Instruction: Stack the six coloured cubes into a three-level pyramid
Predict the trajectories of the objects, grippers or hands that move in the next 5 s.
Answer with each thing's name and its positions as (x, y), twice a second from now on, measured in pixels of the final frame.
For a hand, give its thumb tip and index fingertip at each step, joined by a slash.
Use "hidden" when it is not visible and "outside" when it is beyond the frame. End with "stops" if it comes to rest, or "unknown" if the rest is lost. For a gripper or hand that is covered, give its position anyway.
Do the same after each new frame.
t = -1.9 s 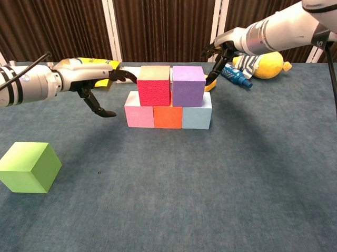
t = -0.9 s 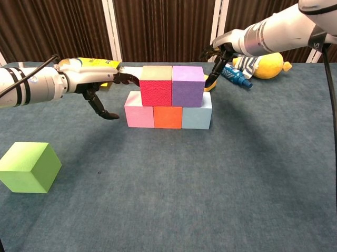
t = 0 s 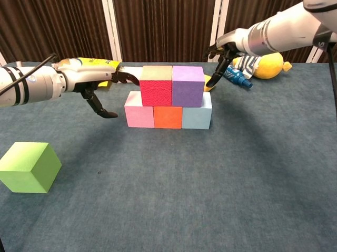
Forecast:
green cube: (29, 167) (29, 167) (29, 167) (29, 167) (34, 141) (48, 76) (98, 37) (137, 38) (160, 48) (166, 52) (173, 56)
left robot hand: (116, 115)/(139, 84) (84, 102)/(106, 67) (26, 136)/(62, 94) (5, 172)/(48, 122) (18, 151)/(48, 105) (35, 81)/(50, 45) (88, 37)/(99, 10) (132, 36)/(141, 14) (157, 46)/(168, 24) (164, 50)/(174, 28) (171, 54)/(181, 33)
right robot hand: (207, 86)/(204, 57) (242, 76)/(228, 40) (292, 75)/(274, 35) (307, 85)/(288, 44) (311, 91)/(291, 48) outside outside outside outside outside outside

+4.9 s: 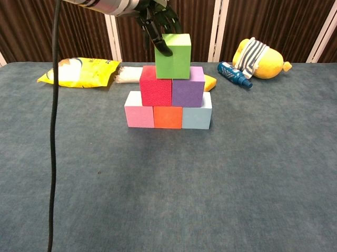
left robot hand: (171, 54)/(181, 33) (171, 55)/(181, 33) (169, 57)/(179, 34) (167, 57)/(180, 30) (167, 57)/(182, 28) (167, 59)/(184, 29) (163, 48)/(181, 15) (120, 42)/(128, 5) (83, 74)/(98, 55) (78, 106)/(102, 105) (95, 115)/(115, 112)
right robot hand: outside outside outside outside outside outside outside outside (302, 57)/(274, 61) (280, 57)/(250, 71) (247, 67)/(223, 84)

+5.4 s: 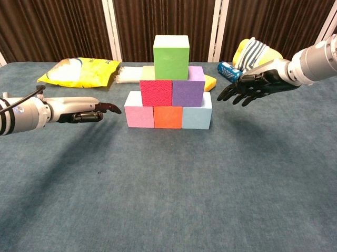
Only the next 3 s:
left robot hand: (102, 117)/(121, 113) (106, 119)/(124, 115) (110, 119)/(126, 115) (113, 119)/(128, 117) (111, 118)/(127, 115) (76, 99)/(97, 94) outside
right robot hand: (239, 81)/(218, 99) (235, 85)/(215, 102) (232, 85)/(212, 101) (230, 86)/(212, 101) (233, 85)/(215, 101) (264, 67)/(240, 82) outside

